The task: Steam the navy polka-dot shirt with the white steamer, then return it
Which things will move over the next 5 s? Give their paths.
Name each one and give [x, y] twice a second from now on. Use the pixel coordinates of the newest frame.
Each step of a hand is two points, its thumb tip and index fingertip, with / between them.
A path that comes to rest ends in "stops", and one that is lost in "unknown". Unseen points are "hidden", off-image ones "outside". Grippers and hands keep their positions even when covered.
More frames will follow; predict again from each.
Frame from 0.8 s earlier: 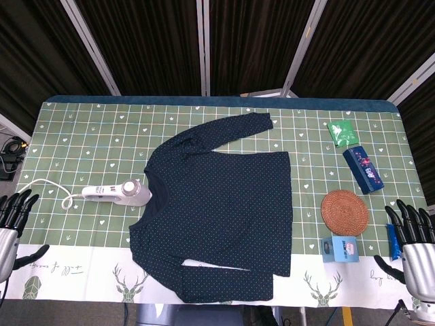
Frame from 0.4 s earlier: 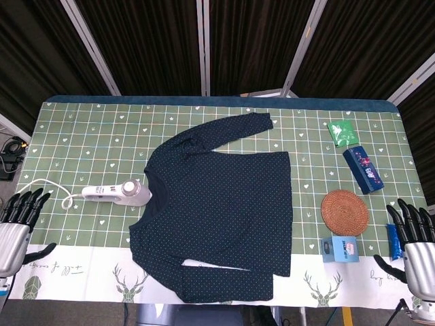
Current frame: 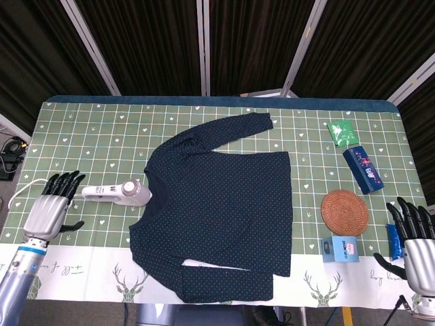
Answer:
white handheld steamer: [118, 194] [118, 194] [118, 193] [119, 190] [132, 190] [167, 199] [191, 210] [195, 215] [189, 211] [186, 211] [192, 216]
left robot hand: [84, 222]/[85, 175] [103, 205]/[106, 165] [112, 196]/[118, 156] [114, 193]/[117, 170] [123, 193]/[127, 175] [159, 199]/[167, 182] [184, 207]/[194, 193] [187, 212]/[198, 199] [182, 208]/[194, 196] [180, 208]/[192, 195] [186, 214]/[198, 201]

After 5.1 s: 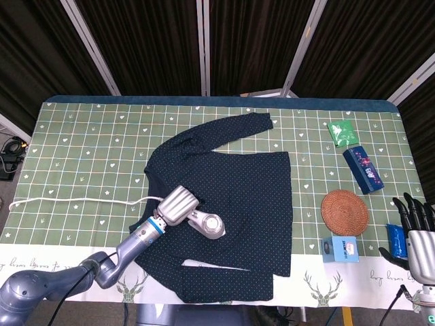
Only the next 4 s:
white handheld steamer: [195, 218] [206, 228] [197, 222] [183, 211] [170, 196] [137, 187] [120, 188] [121, 192] [121, 192]
left robot hand: [188, 216]/[200, 203] [199, 225]/[212, 213] [190, 220]/[204, 207] [177, 209]/[190, 196] [164, 195]/[175, 181] [130, 189]/[137, 171] [114, 192]/[120, 168] [111, 199]/[117, 156] [86, 209]/[81, 162]
right robot hand: [379, 248]/[394, 198] [381, 249]/[396, 198] [382, 249]/[397, 198] [381, 249]/[395, 198] [380, 249]/[394, 199] [377, 250]/[390, 199] [374, 251]/[386, 200] [374, 254]/[385, 202] [375, 255]/[388, 204]

